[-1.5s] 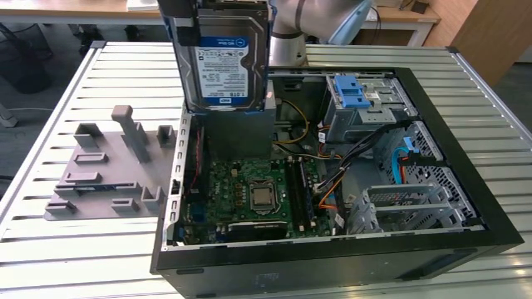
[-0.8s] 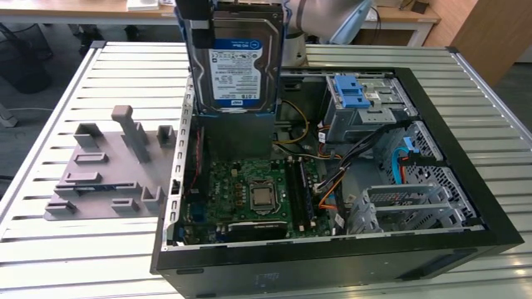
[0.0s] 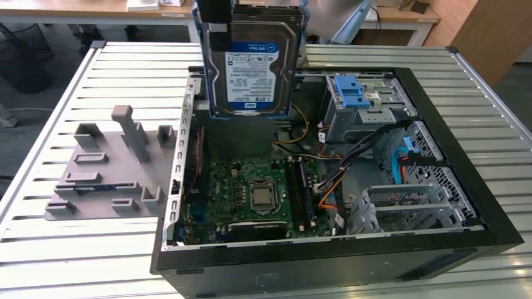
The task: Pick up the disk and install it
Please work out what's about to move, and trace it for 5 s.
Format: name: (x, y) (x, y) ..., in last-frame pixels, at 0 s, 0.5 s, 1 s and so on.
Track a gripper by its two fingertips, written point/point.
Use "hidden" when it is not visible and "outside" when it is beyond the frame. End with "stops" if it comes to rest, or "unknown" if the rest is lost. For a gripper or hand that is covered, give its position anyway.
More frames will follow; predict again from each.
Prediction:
hard disk in blue caddy: (250, 62) (260, 64) (269, 65) (279, 67) (290, 69) (300, 71) (311, 73) (320, 74) stops
gripper: (223, 36)/(222, 49) (232, 38)/(231, 51) (241, 39)/(241, 53) (252, 41)/(252, 55) (263, 43)/(264, 57) (273, 44)/(274, 58) (282, 46)/(285, 60) (290, 47)/(293, 61) stops

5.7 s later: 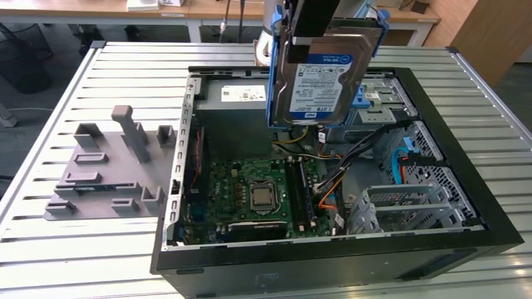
hard disk in blue caddy: (321, 72) (322, 75) (323, 80) (324, 86) (325, 91) (326, 97) (327, 102) (330, 106) (335, 111) (341, 116) (347, 120)
gripper: (292, 46)/(295, 60) (292, 48)/(295, 63) (293, 56)/(296, 71) (293, 61)/(296, 77) (295, 68)/(298, 85) (296, 75)/(299, 92) (296, 76)/(299, 93) (297, 82)/(300, 100) (299, 91)/(302, 110) (301, 94)/(305, 114) (315, 95)/(320, 114)

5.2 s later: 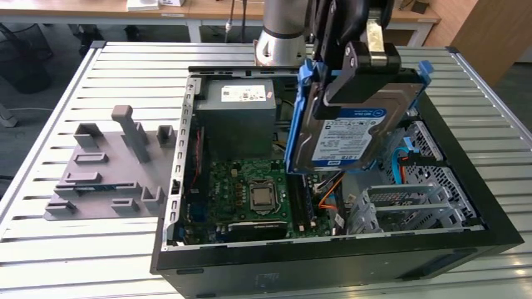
hard disk in blue caddy: (349, 122) (357, 126) (364, 130) (372, 134) (379, 137) (385, 140) (391, 144) (397, 147) (405, 148) (413, 150) (415, 151)
gripper: (318, 95)/(323, 115) (320, 101)/(325, 121) (324, 109)/(329, 130) (338, 111)/(344, 132) (352, 112)/(359, 133) (359, 115)/(367, 137) (362, 122)/(370, 144) (371, 124)/(379, 146) (381, 126)/(390, 147) (390, 127)/(399, 149) (392, 127)/(402, 149)

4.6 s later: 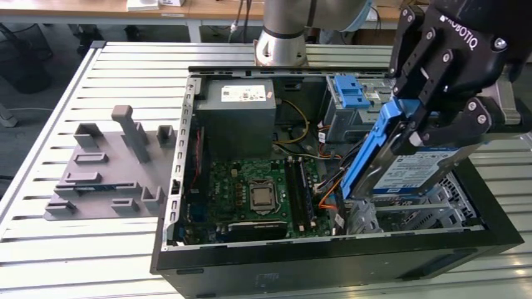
hard disk in blue caddy: (414, 150) (416, 151) (419, 152) (424, 152) (429, 153) (432, 154) (433, 154) (435, 155) (438, 156) stops
gripper: (391, 127)/(401, 149) (392, 127)/(402, 149) (397, 128)/(406, 149) (407, 130)/(417, 151) (411, 130)/(421, 152) (410, 130)/(421, 152) (411, 131)/(422, 152) (415, 132)/(425, 153) (418, 133)/(429, 154) (420, 134)/(430, 155) (422, 135)/(433, 156)

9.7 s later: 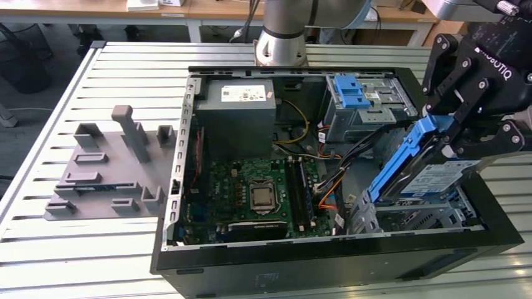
hard disk in blue caddy: (441, 160) (440, 161) (439, 162) (438, 164) (437, 165) (436, 166) (435, 167) (433, 168) (432, 169) stops
gripper: (422, 138)/(432, 158) (421, 140)/(431, 160) (420, 141)/(430, 161) (419, 142)/(429, 162) (418, 144)/(427, 164) (417, 145)/(426, 165) (416, 147)/(425, 167) (414, 148)/(424, 168) (413, 150)/(422, 170) stops

